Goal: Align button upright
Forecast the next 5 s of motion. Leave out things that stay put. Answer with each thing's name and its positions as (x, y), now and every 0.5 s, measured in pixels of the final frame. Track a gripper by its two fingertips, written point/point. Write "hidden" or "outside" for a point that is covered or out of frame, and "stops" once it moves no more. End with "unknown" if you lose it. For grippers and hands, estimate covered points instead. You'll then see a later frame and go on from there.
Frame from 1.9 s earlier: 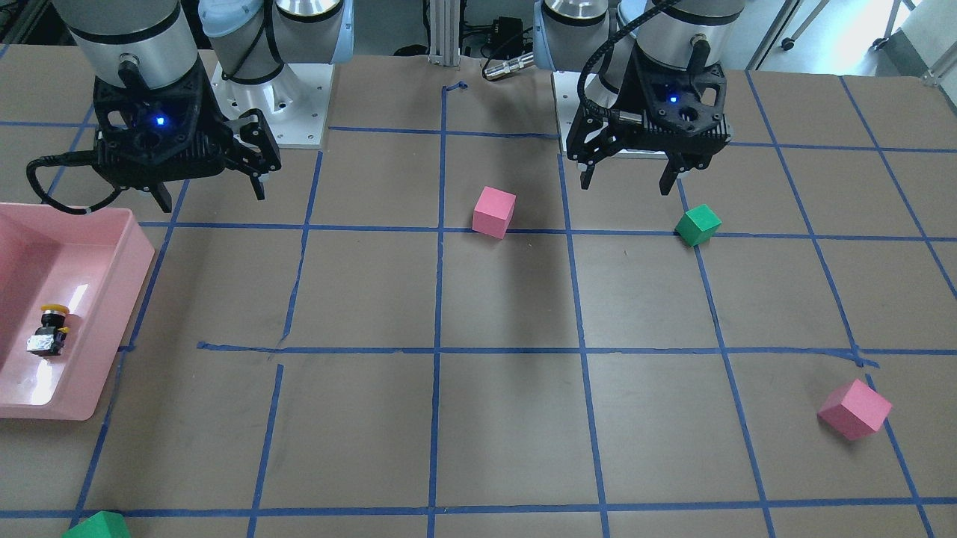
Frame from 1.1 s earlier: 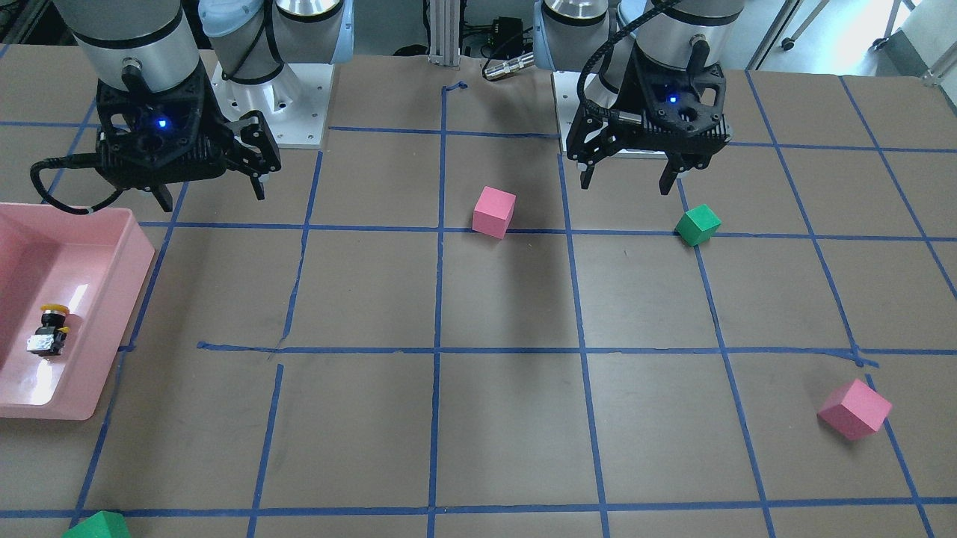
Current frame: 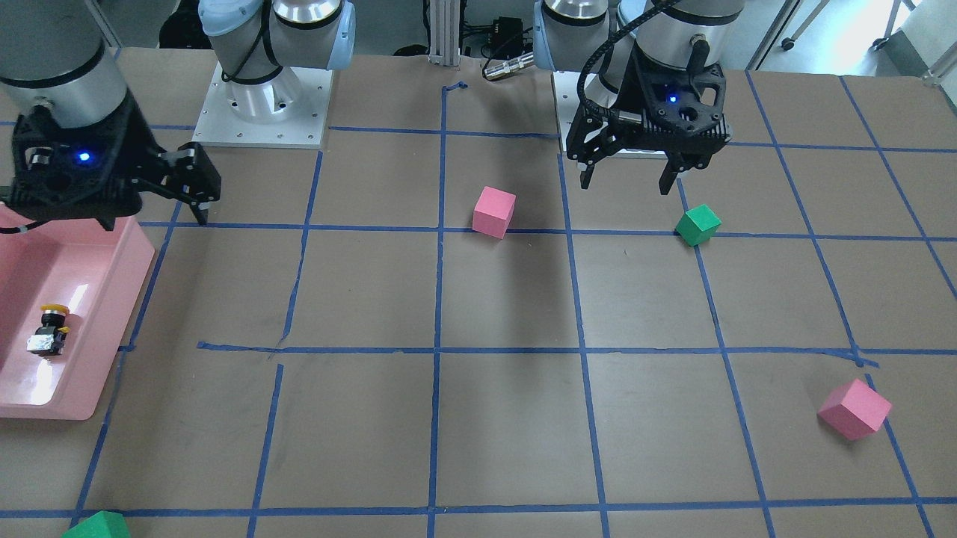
yellow-capped black push button: (49, 330) (49, 330) (49, 330) (49, 330) (49, 330) (49, 330) (49, 330) (49, 330) (45, 329) (29, 325) (14, 320)
robot's right gripper: (202, 218)/(117, 223) (108, 255)/(26, 251) (55, 284)/outside (47, 305)/outside (64, 317)/(4, 311) (86, 314)/(30, 307) (86, 317)/(30, 310) (81, 318)/(39, 313) (67, 318)/(42, 315) (41, 309)/(15, 305) (21, 294)/outside

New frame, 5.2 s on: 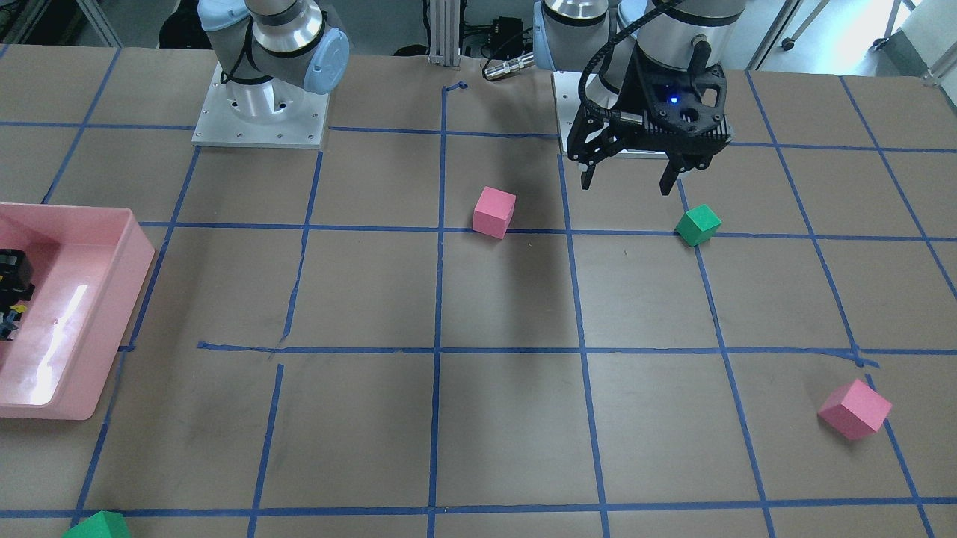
yellow-capped black push button: (7, 318) (166, 351) (324, 384) (414, 398) (442, 396) (449, 398) stops
robot's left gripper: (660, 189)/(587, 185) (659, 189)/(586, 185) (659, 189)/(586, 185) (659, 189)/(586, 185) (659, 189)/(586, 186) (657, 190)/(585, 186) (645, 201)/(576, 197) (620, 227)/(556, 223) (573, 249)/(517, 247) (542, 279)/(490, 277) (507, 320)/(456, 317)
robot's right gripper: (36, 297)/(3, 296) (195, 333)/(162, 332) (364, 373)/(337, 371) (435, 377)/(411, 373) (456, 377)/(432, 374) (460, 383)/(436, 381) (472, 376)/(421, 373) (438, 325)/(377, 325) (301, 279)/(228, 279) (266, 252)/(188, 251) (264, 241)/(184, 240)

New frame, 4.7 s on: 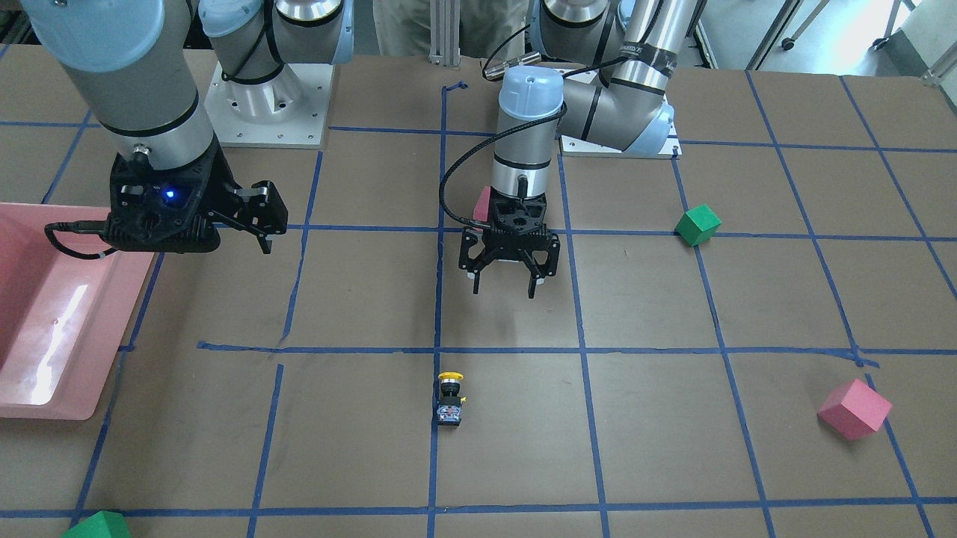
yellow-capped black push button: (450, 399) (450, 399) (450, 399) (450, 399) (450, 399) (450, 399) (456, 395) (467, 386) (476, 378) (459, 364) (443, 351)
robot's left gripper: (530, 293)/(479, 290) (500, 331)/(449, 328) (477, 362)/(426, 361) (470, 374)/(424, 374) (469, 378)/(427, 378) (465, 382)/(437, 381) (468, 384)/(443, 383) (498, 382)/(472, 382) (487, 355)/(461, 360) (447, 313)/(427, 329) (436, 315)/(422, 335)
robot's right gripper: (265, 247)/(187, 246) (263, 240)/(182, 239) (266, 222)/(186, 222) (275, 216)/(196, 217) stops

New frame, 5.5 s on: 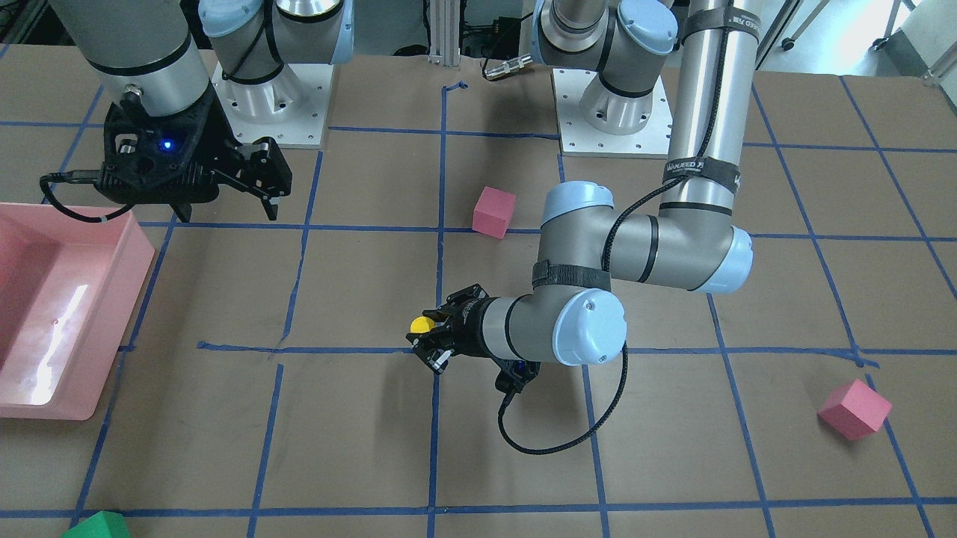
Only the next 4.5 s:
robot's left gripper: (426, 316)/(413, 337) (430, 313)/(416, 333) (440, 312)/(424, 334) (491, 322)/(453, 360) (611, 299)/(552, 311) (688, 222)/(615, 214) (681, 179)/(609, 179) (649, 176)/(578, 178) (648, 171)/(576, 169) (671, 177)/(598, 174)

